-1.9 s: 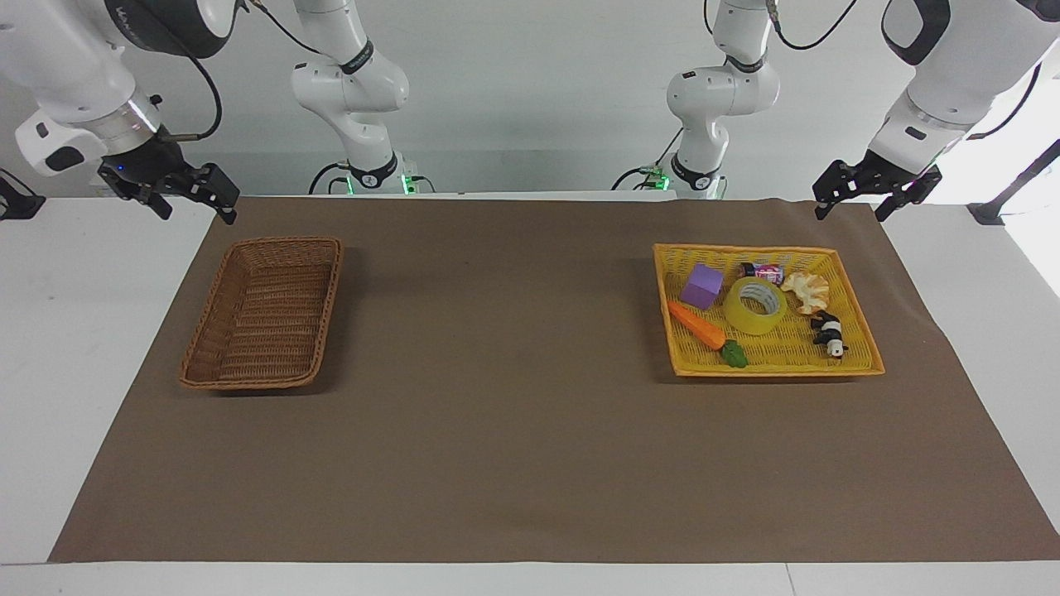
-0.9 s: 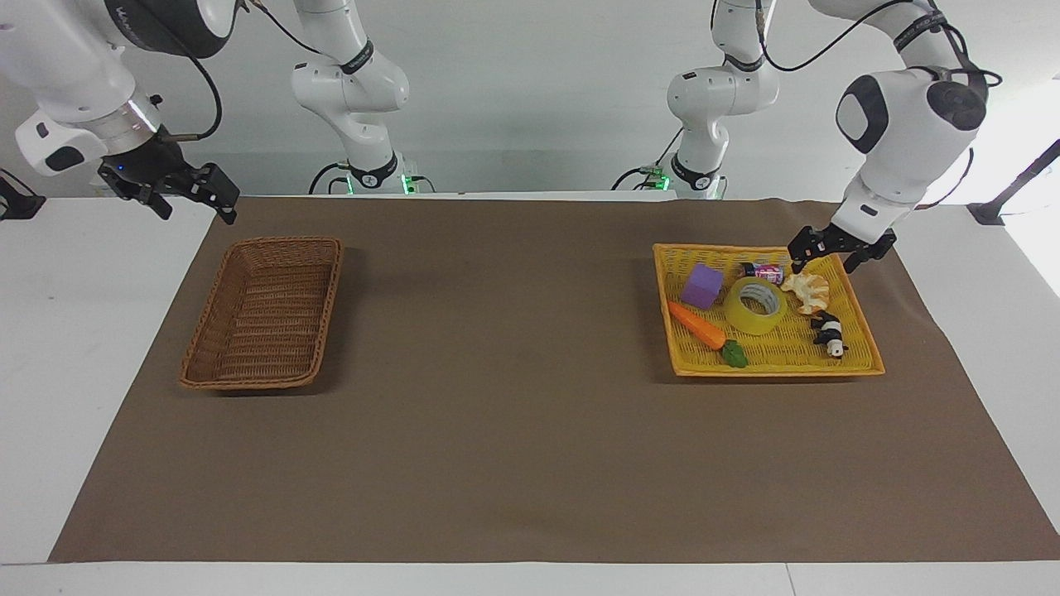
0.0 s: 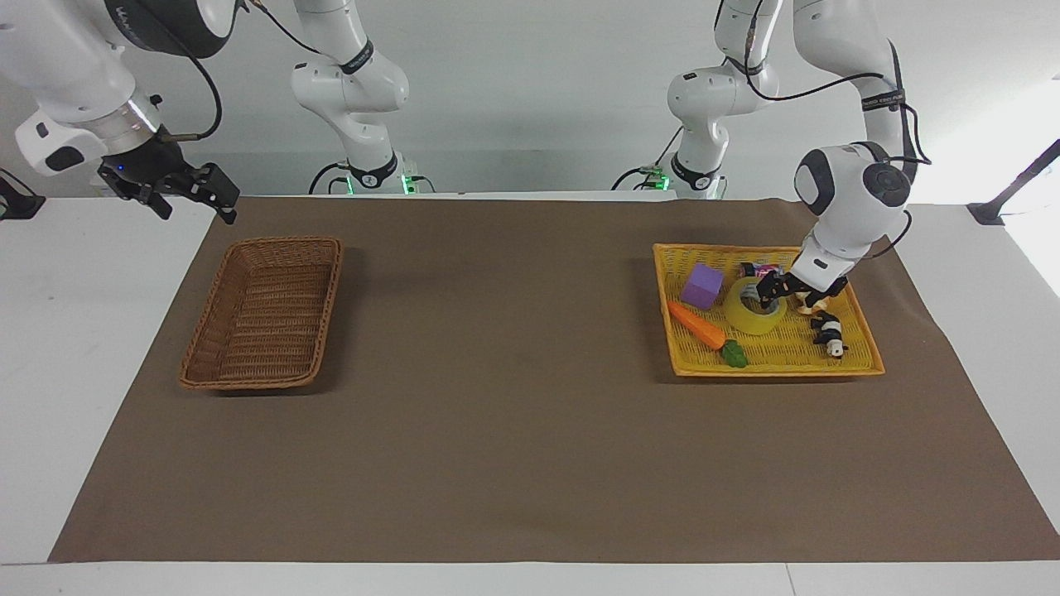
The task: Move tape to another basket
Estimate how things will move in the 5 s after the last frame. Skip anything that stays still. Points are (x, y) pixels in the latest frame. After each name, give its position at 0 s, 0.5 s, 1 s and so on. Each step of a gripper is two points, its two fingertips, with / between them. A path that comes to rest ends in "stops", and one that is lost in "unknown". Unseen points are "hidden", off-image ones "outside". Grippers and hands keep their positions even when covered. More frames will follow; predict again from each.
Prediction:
yellow tape roll: (755, 305) (755, 305) (760, 308) (759, 297) (685, 290) (635, 288) (604, 286) (598, 284) stops
robot's left gripper: (767, 307)/(808, 305) (758, 311)/(793, 311) (775, 312)/(788, 312) (782, 299)/(792, 299) (685, 293)/(694, 293) (627, 289)/(637, 289) (625, 291)/(634, 291) (616, 288)/(626, 288) stops
robot's right gripper: (170, 214)/(230, 219) (170, 214)/(230, 219) (170, 214)/(230, 219) (170, 214)/(230, 219) (170, 214)/(230, 219) (191, 213)/(250, 209) (308, 226)/(345, 197) (432, 258)/(455, 220) (503, 278)/(526, 244) (549, 274)/(576, 241) (555, 293)/(582, 263)

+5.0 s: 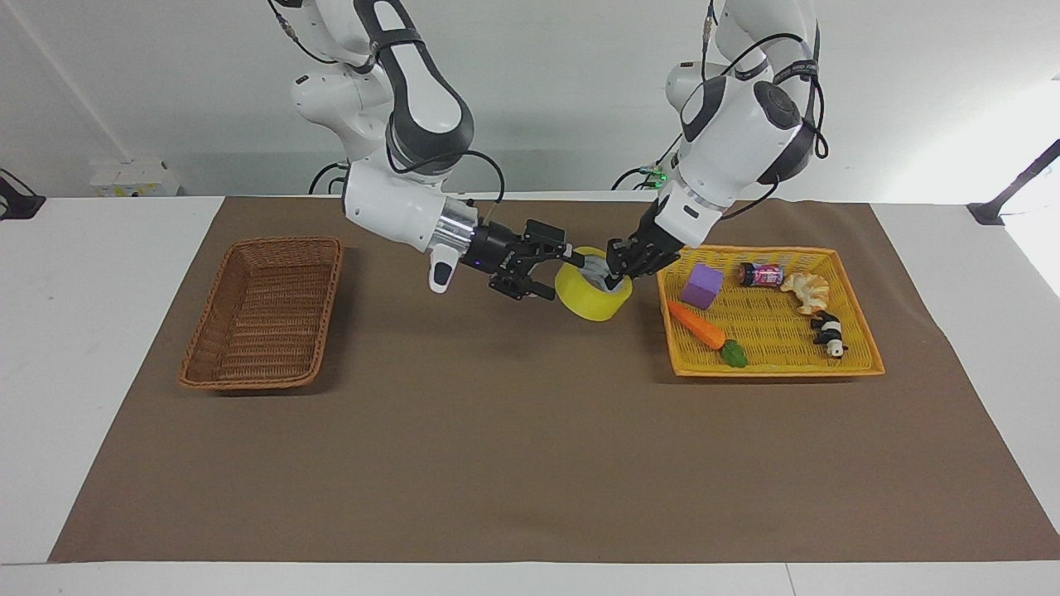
yellow tape roll: (593, 283) (593, 283) (593, 283) (594, 283) (568, 290) (418, 286) (302, 267) (294, 278) (293, 286) (286, 295) (283, 299)
robot's left gripper: (611, 287)/(620, 287) (610, 287)/(620, 287) (611, 287)/(620, 287) (608, 285)/(623, 285) (673, 236)/(713, 233) (817, 245)/(855, 239) (839, 244)/(881, 236) (839, 235)/(886, 227) (840, 233)/(889, 228) (817, 226)/(869, 223) (814, 219)/(867, 217)
robot's right gripper: (555, 294)/(582, 263) (562, 290)/(588, 261) (569, 290)/(585, 272) (569, 290)/(586, 272) (555, 296)/(570, 278) (398, 299)/(405, 282) (273, 269)/(275, 254) (280, 286)/(282, 272) (277, 294)/(281, 280) (263, 303)/(278, 280) (236, 309)/(267, 283)

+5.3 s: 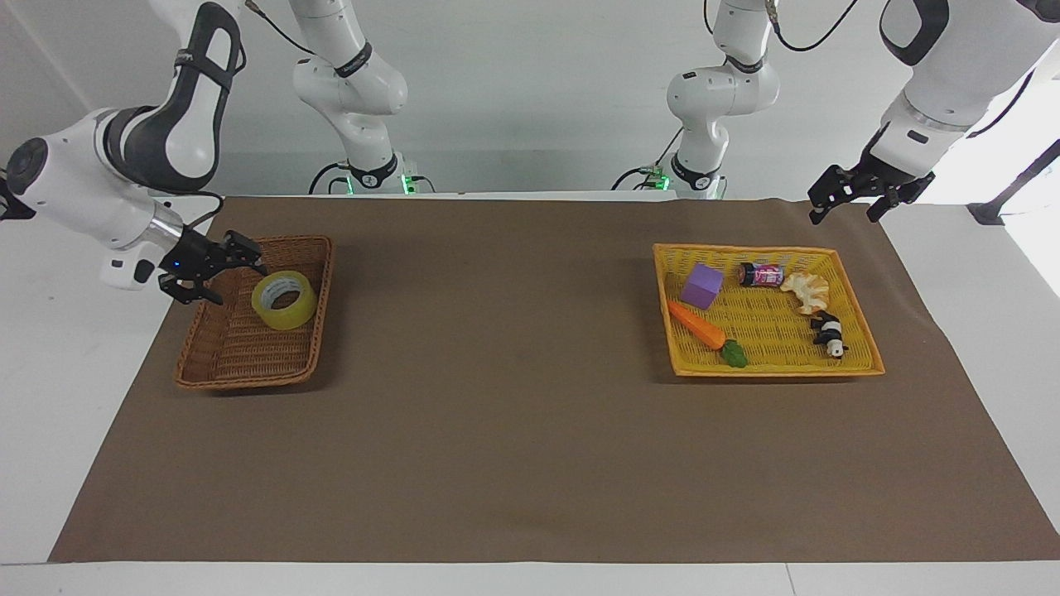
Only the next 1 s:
robot's right gripper: (223, 298)/(265, 271) (195, 252)/(251, 239) (174, 216)/(234, 211)

